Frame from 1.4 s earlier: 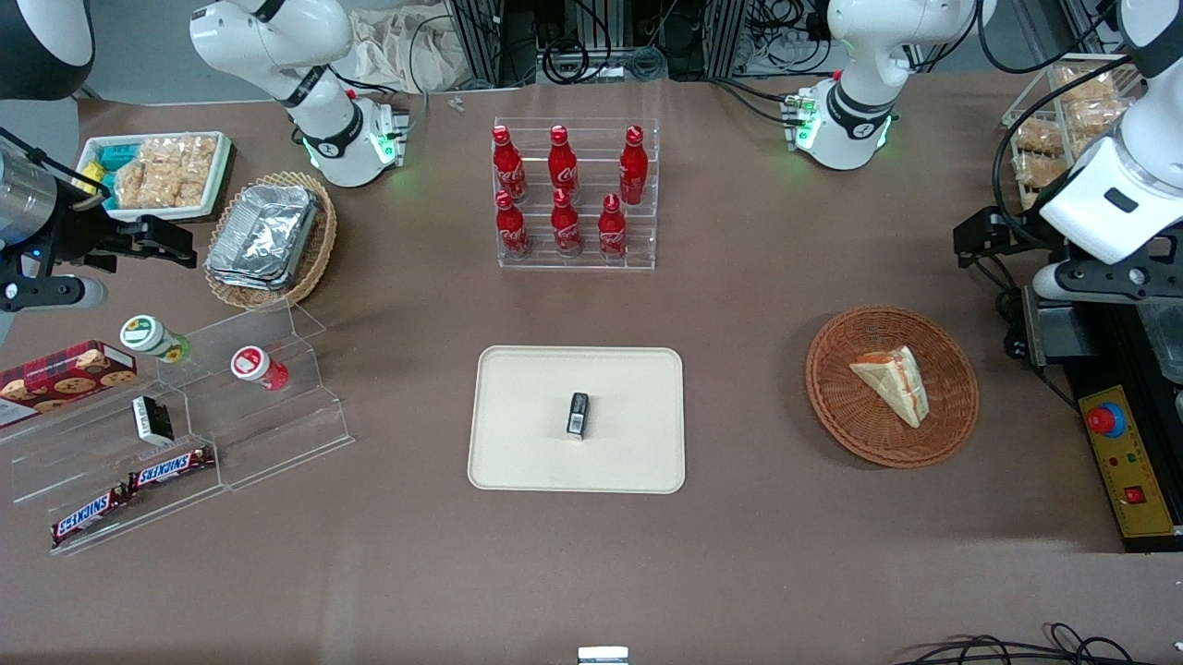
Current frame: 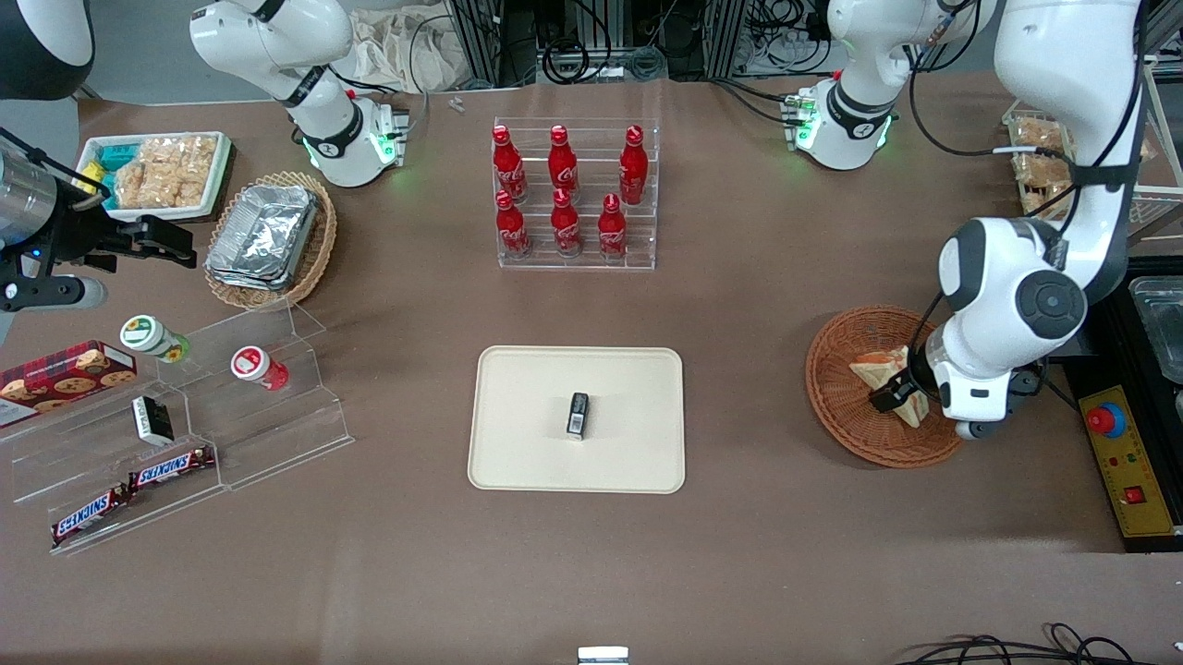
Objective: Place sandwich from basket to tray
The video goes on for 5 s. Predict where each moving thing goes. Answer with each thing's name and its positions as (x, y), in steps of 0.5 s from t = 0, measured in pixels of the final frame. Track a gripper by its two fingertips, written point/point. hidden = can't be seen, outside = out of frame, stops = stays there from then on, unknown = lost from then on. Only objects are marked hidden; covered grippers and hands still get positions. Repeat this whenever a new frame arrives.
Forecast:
wrapped triangular sandwich: (895, 382) (895, 382) (893, 381) (894, 376) (895, 375) (895, 375) (891, 378) (896, 362) (785, 356) (736, 379) (686, 402)
gripper: (884, 406)/(919, 371) (883, 399)/(913, 368) (890, 390)/(898, 381) (907, 387)/(930, 365) (937, 361)/(979, 319) (893, 390)/(929, 354) (882, 391)/(904, 369) (909, 364)/(923, 354) (767, 344)/(778, 343) (672, 370)/(683, 371) (656, 394)/(670, 396)

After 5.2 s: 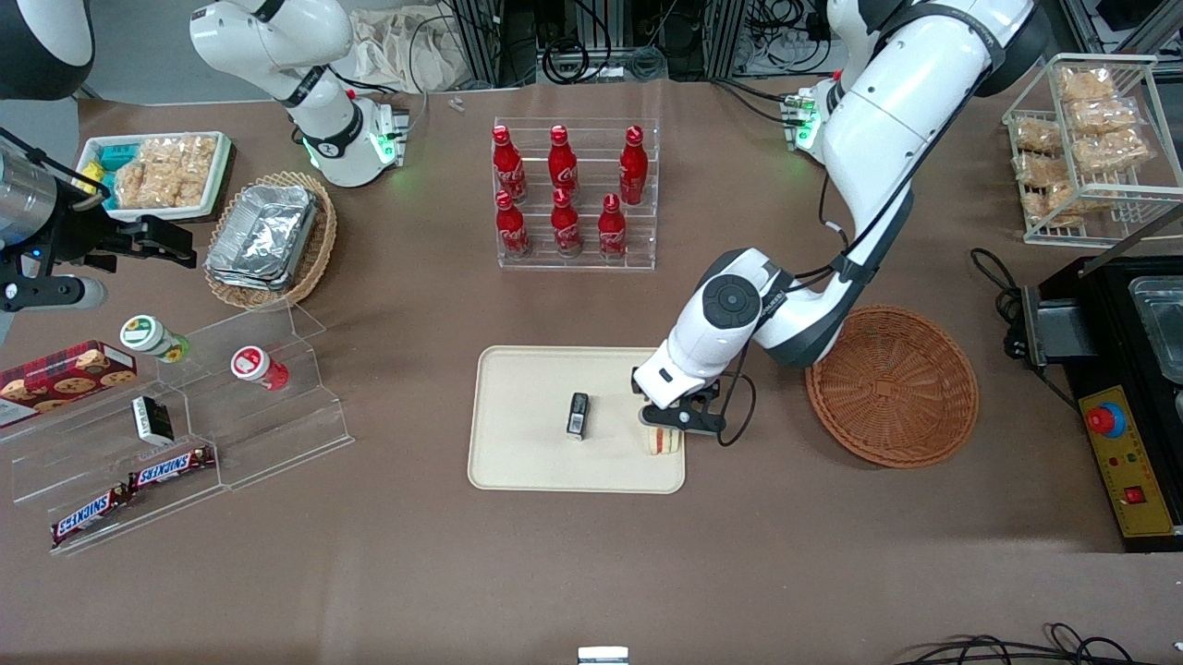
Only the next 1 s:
gripper: (645, 405)/(676, 409) (658, 403)/(716, 400) (812, 312)/(881, 311)

